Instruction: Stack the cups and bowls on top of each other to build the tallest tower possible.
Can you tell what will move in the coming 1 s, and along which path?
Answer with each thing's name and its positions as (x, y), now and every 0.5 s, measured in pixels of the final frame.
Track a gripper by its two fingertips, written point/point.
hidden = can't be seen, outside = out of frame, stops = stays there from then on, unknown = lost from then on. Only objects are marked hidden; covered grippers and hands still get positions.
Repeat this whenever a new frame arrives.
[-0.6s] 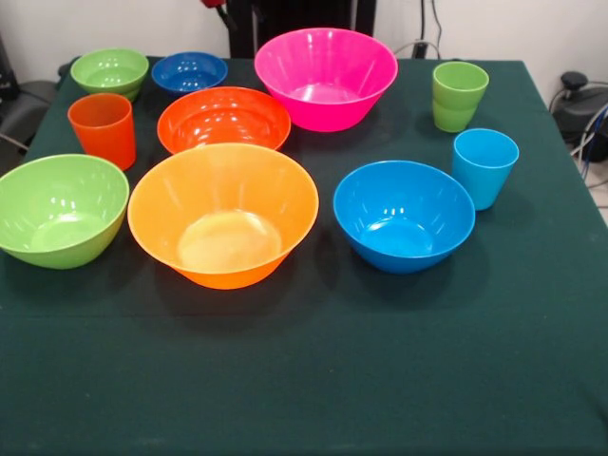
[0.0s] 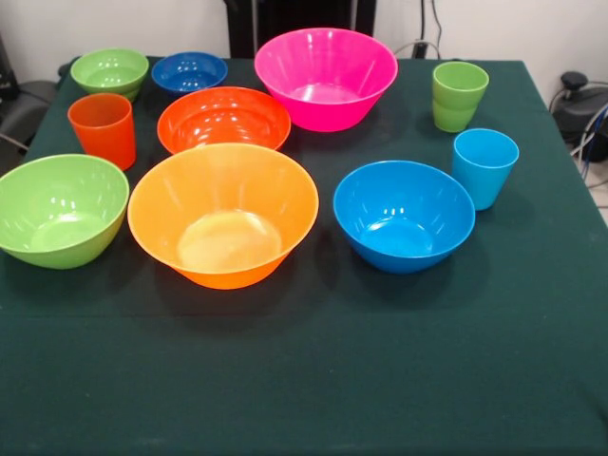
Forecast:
gripper: (262, 1)/(241, 9) outside (246, 18)/(224, 20)

